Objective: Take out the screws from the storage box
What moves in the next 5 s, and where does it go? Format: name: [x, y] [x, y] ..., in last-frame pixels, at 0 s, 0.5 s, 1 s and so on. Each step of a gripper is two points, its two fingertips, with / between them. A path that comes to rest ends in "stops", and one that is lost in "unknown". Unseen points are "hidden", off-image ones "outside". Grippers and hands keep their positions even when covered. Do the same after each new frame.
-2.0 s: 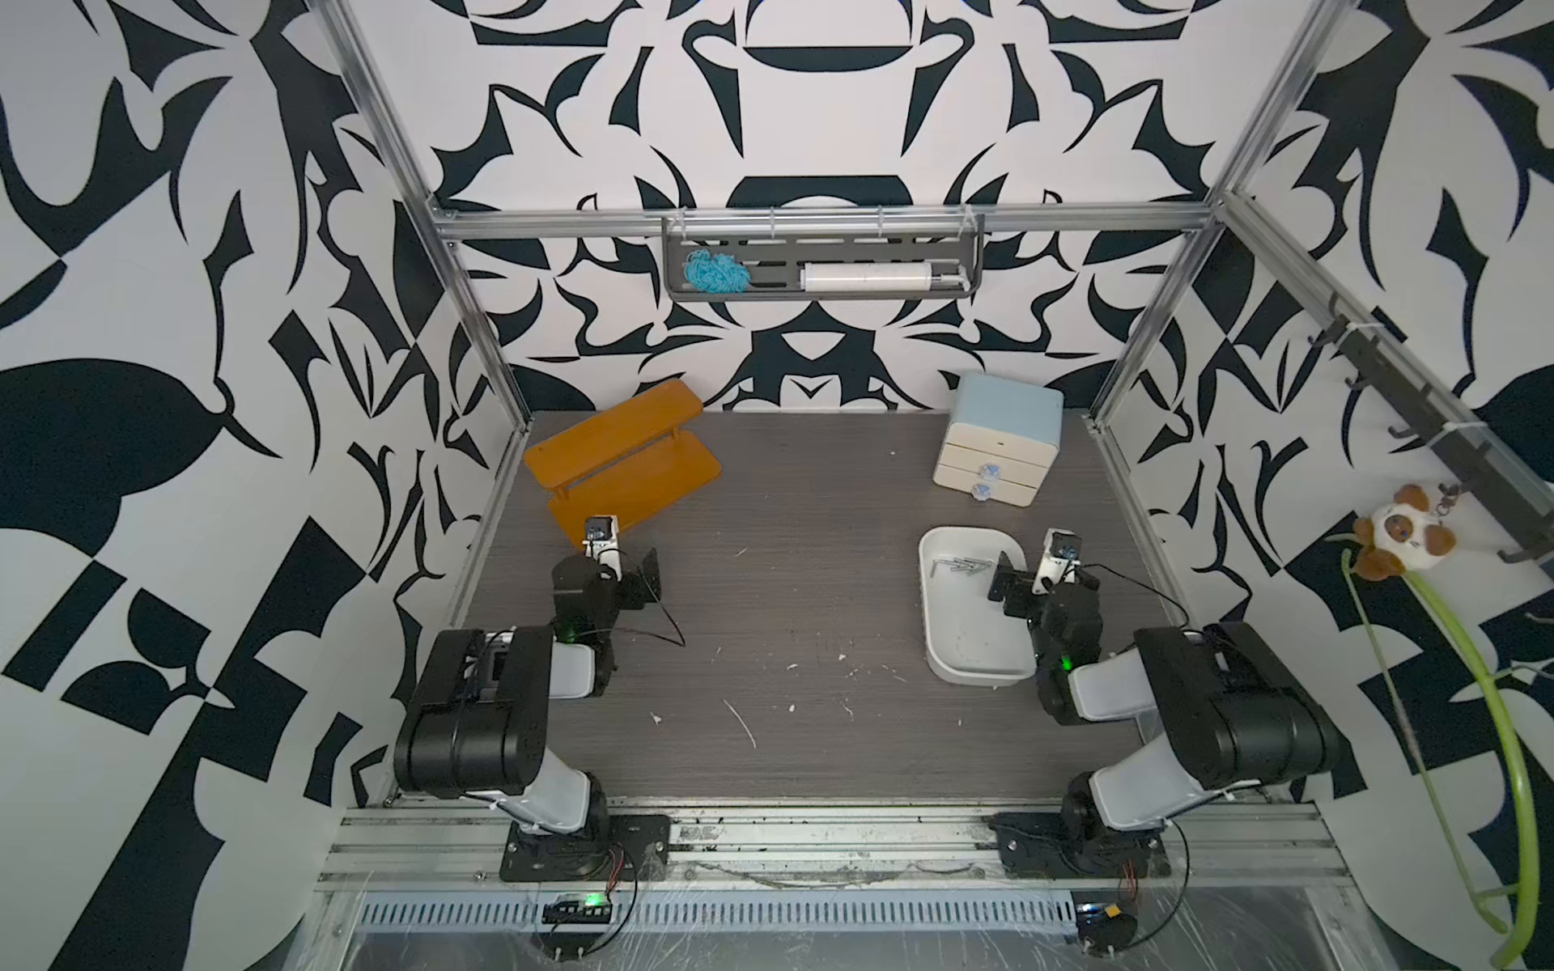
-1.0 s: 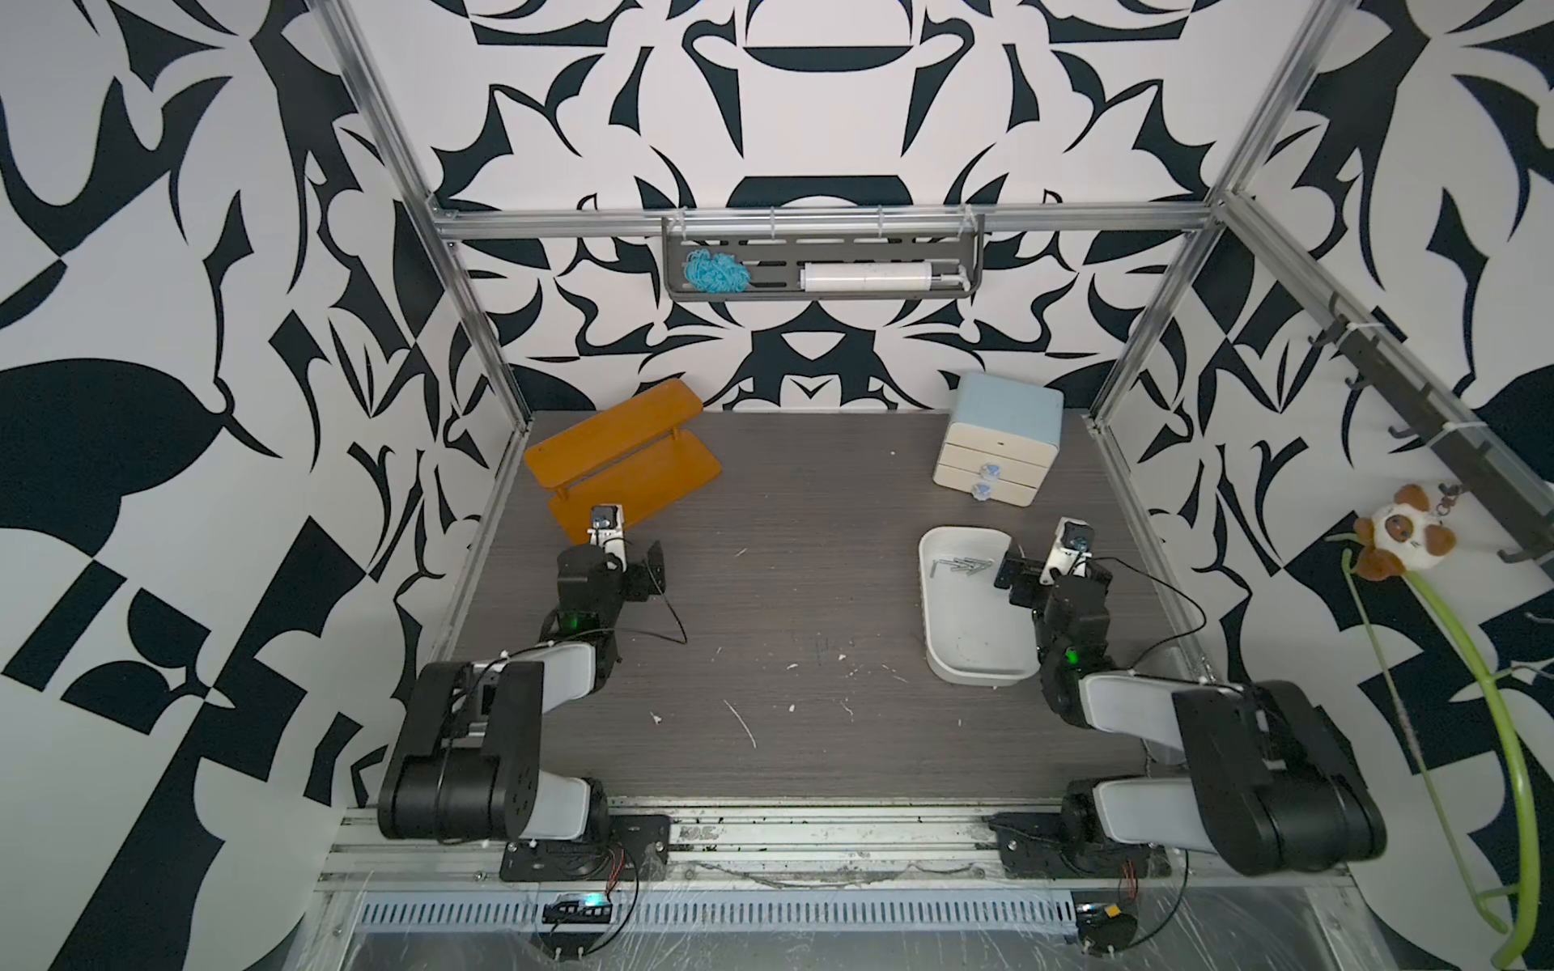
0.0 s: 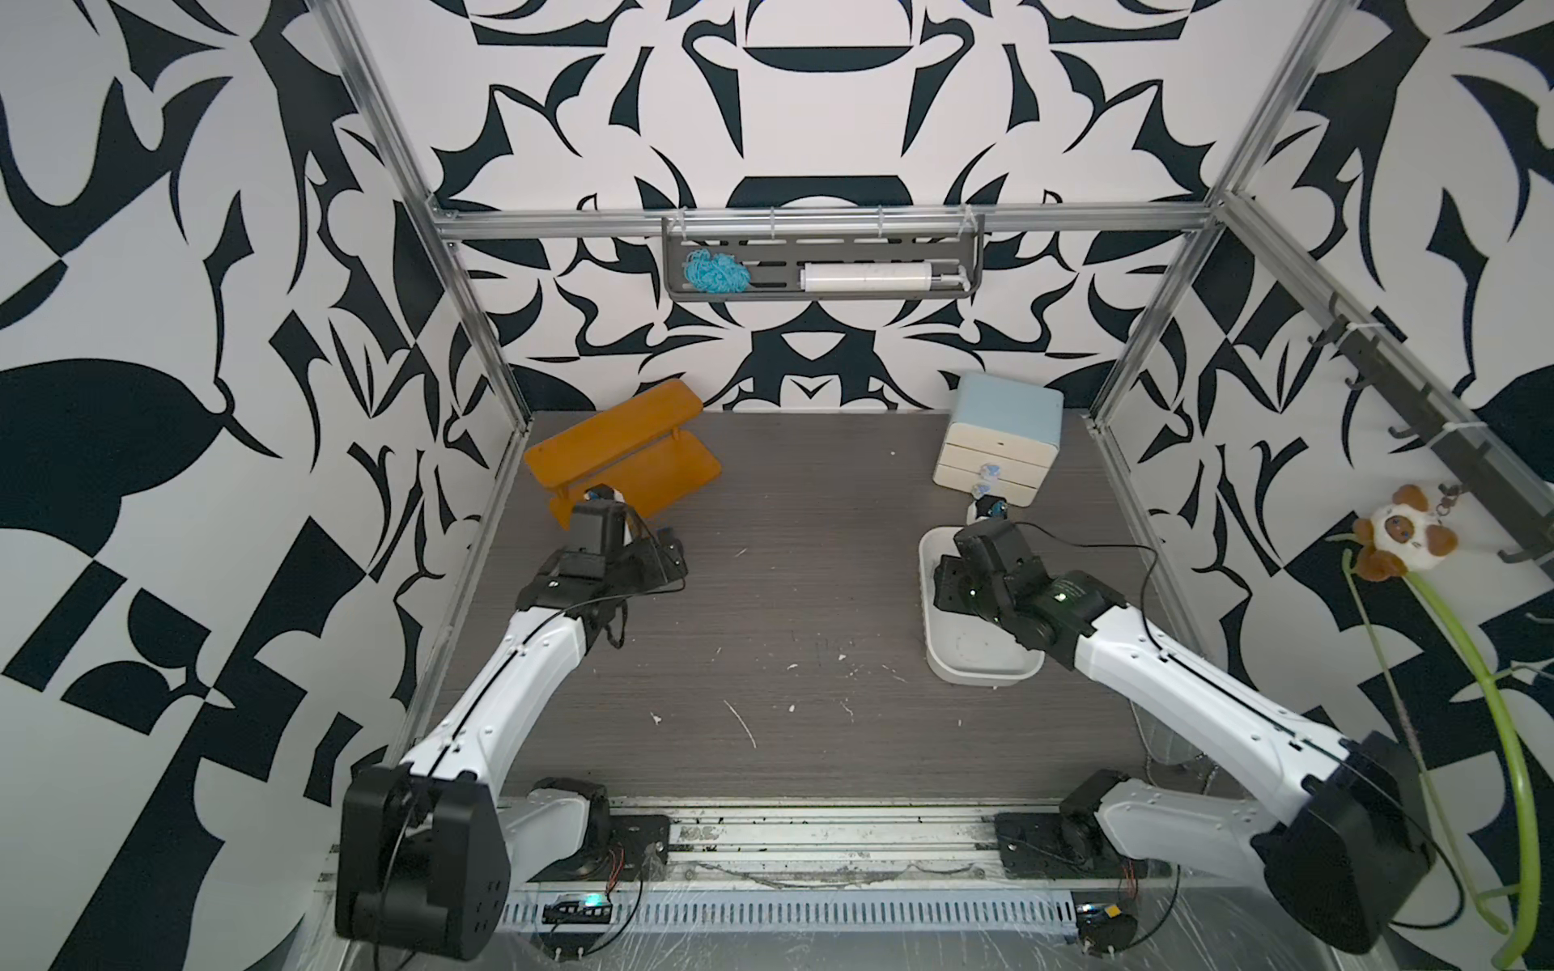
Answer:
white plastic storage box: [979, 604] [979, 604] [970, 603] [934, 599] [883, 606] [850, 620] stops
robot's left gripper: [626, 567]/[682, 548] [640, 557]/[701, 547] [636, 552]/[697, 542] [636, 553]/[697, 543] [636, 553]/[697, 543] [636, 553]/[697, 544] [633, 552]/[694, 542] [645, 568]/[699, 540] [667, 569]/[723, 548] stops
robot's right gripper: [935, 574]/[965, 578] [905, 597]/[936, 599] [908, 596]/[913, 597] [871, 598]/[874, 598] [804, 601]/[807, 601] [788, 625]/[791, 624] [756, 635]/[792, 632] [839, 537]/[861, 533] [841, 593]/[857, 584] [832, 606]/[848, 597] [838, 596]/[861, 586]

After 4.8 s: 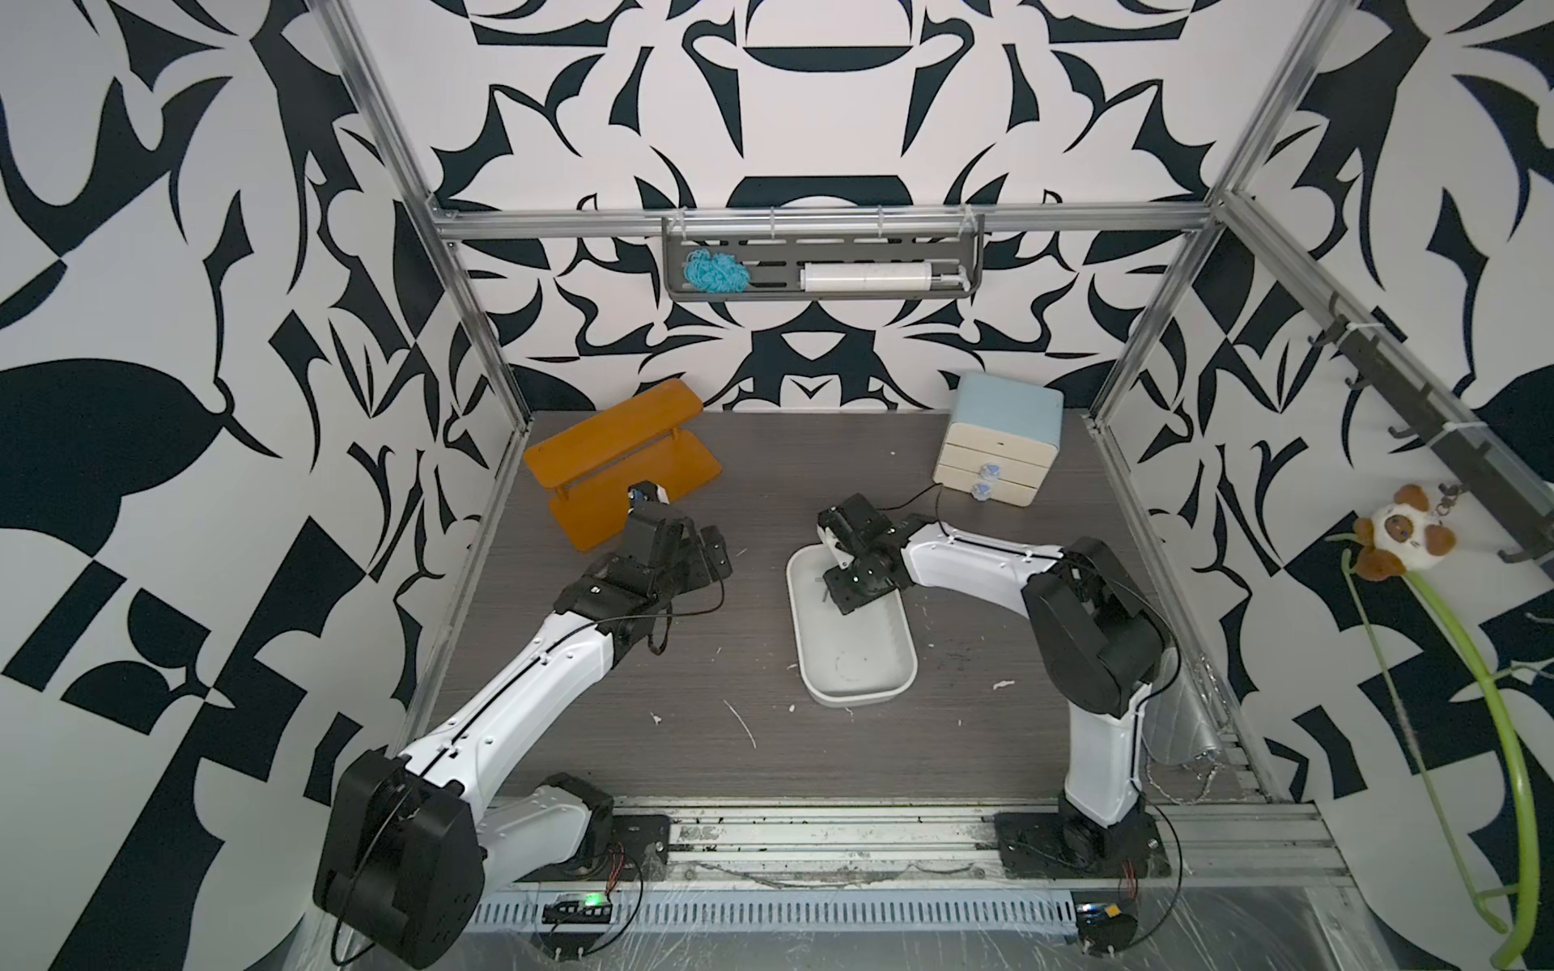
robot's right gripper: [835, 597]/[857, 586] [837, 598]/[853, 592] [838, 596]/[849, 592] [843, 596]/[843, 596] [844, 590]/[854, 587] [832, 607]/[846, 602] [835, 602]/[840, 600] [846, 574]/[852, 572] [950, 564]/[958, 564] [857, 568]/[869, 564] [853, 604]/[877, 592]

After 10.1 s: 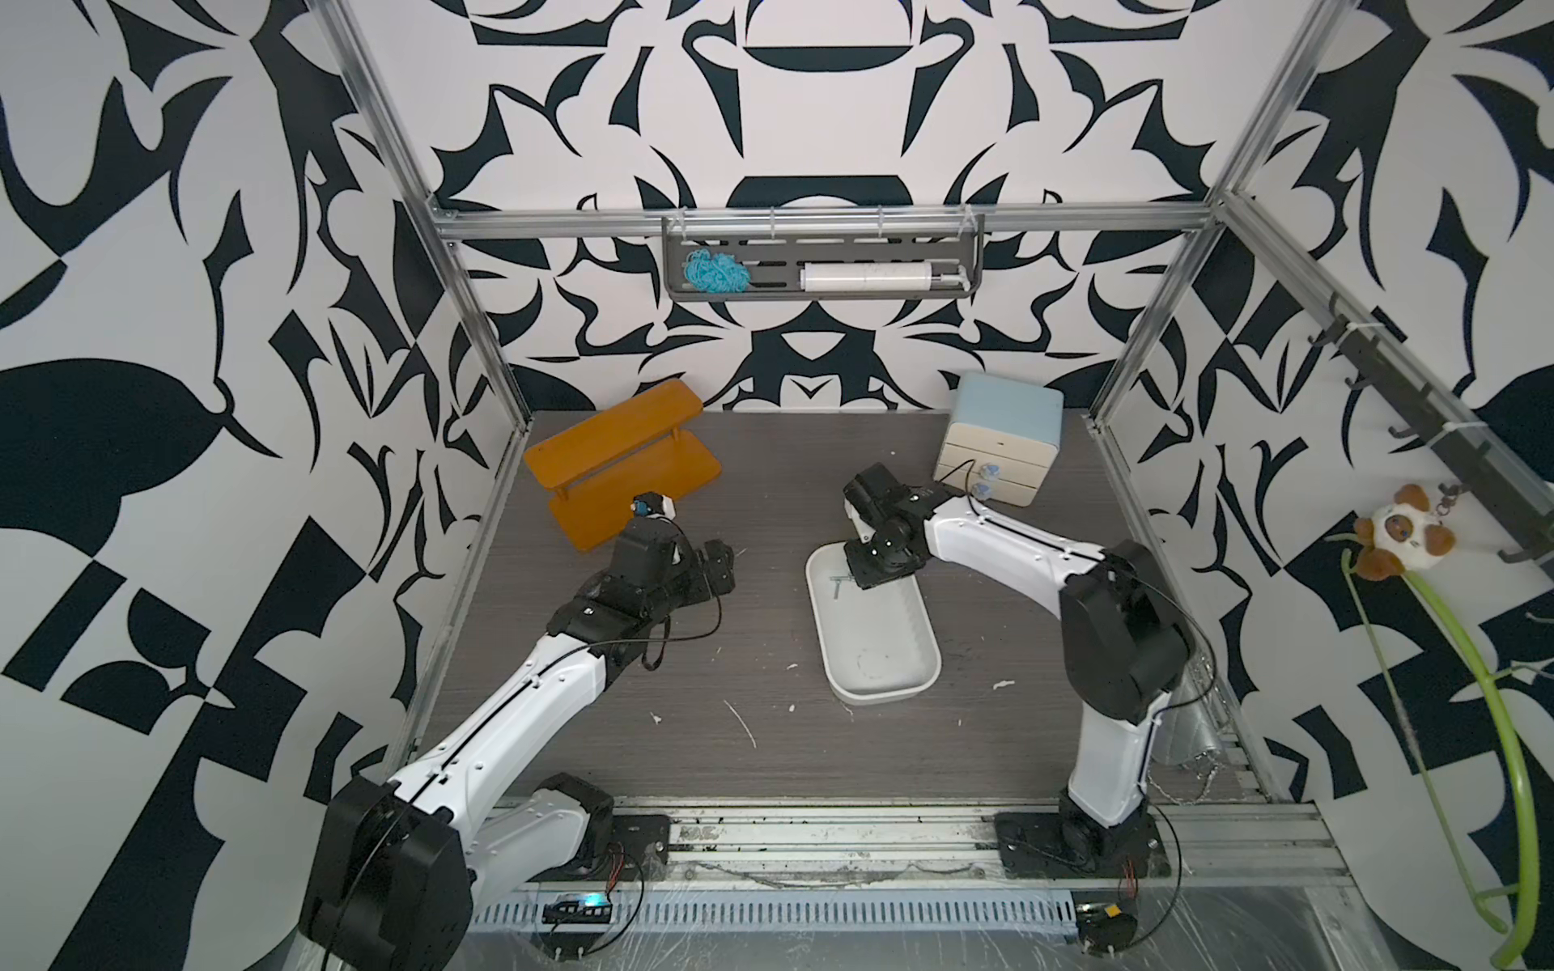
robot's left gripper: [673, 566]/[729, 552] [673, 566]/[729, 552] [672, 566]/[729, 552] [672, 565]/[728, 551] [659, 565]/[716, 550] [664, 567]/[721, 555] [635, 571]/[694, 561] [645, 576]/[704, 567] stops
robot's right gripper: [859, 574]/[878, 569] [974, 548]/[995, 549] [978, 576]/[998, 578] [974, 552]/[1012, 558] [971, 511]/[1011, 518] [888, 483]/[921, 477] [836, 500]/[859, 474] [831, 560]/[839, 541] [846, 570]/[855, 548] [857, 589]/[867, 567] [862, 583]/[869, 570]

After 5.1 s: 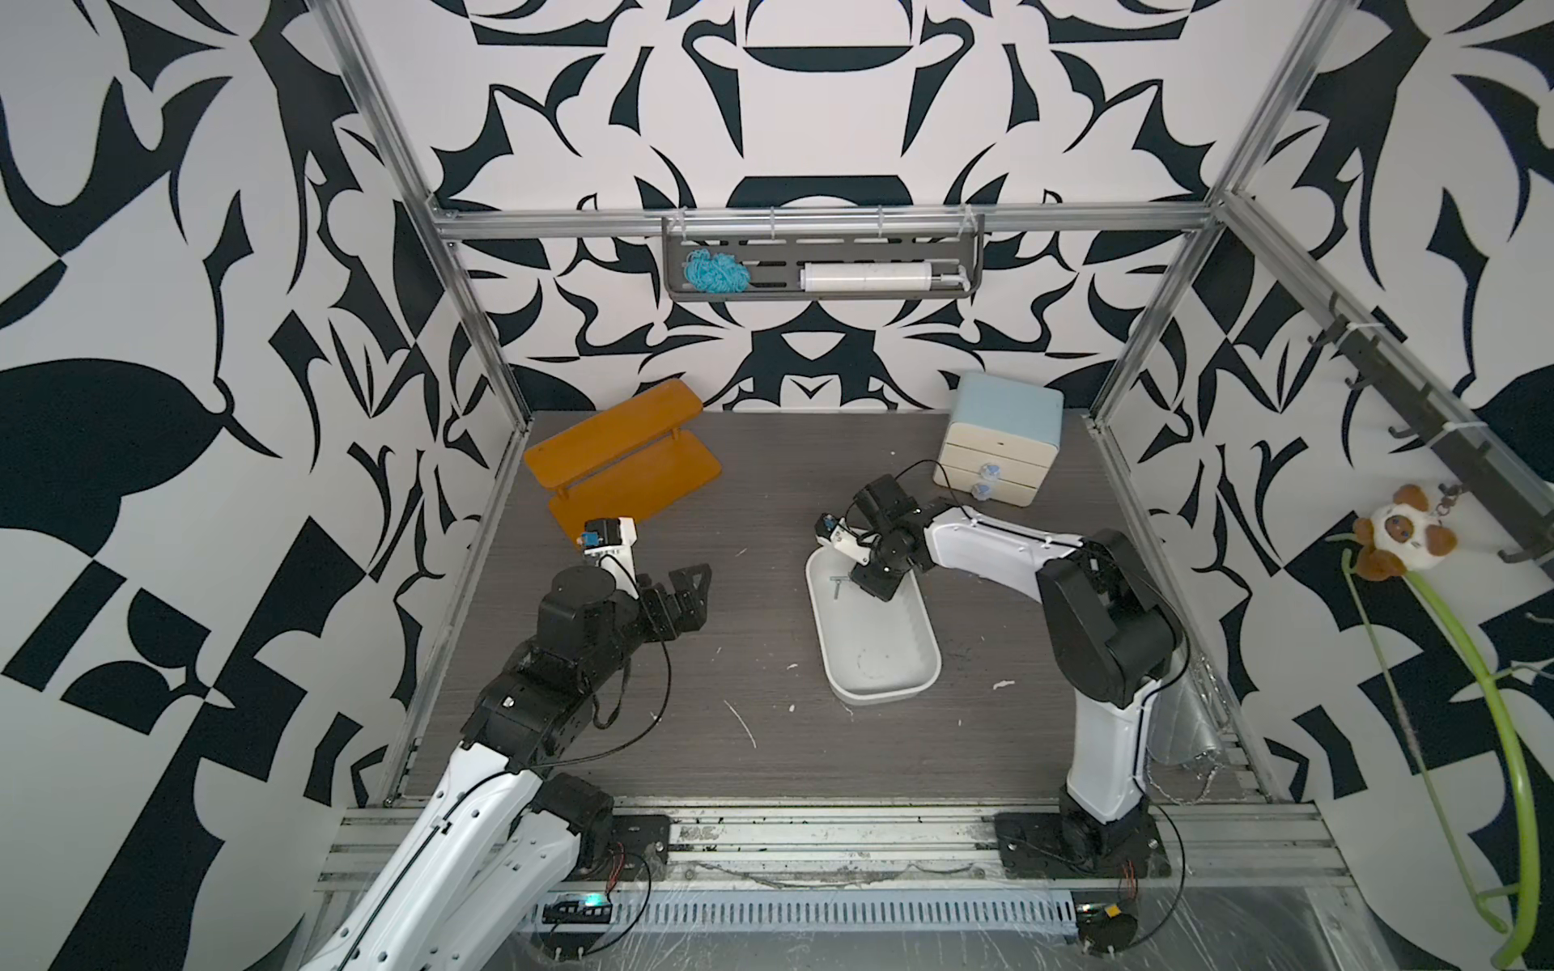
robot's right gripper: [861, 584]/[868, 572] [858, 589]/[862, 581] [856, 593]/[859, 589] [854, 570]/[855, 569] [969, 504]/[970, 504] [990, 537]/[991, 537] [988, 557]/[989, 557] [987, 557]/[992, 555] [980, 532]/[993, 528] [870, 581]/[876, 570] [864, 584]/[871, 572]

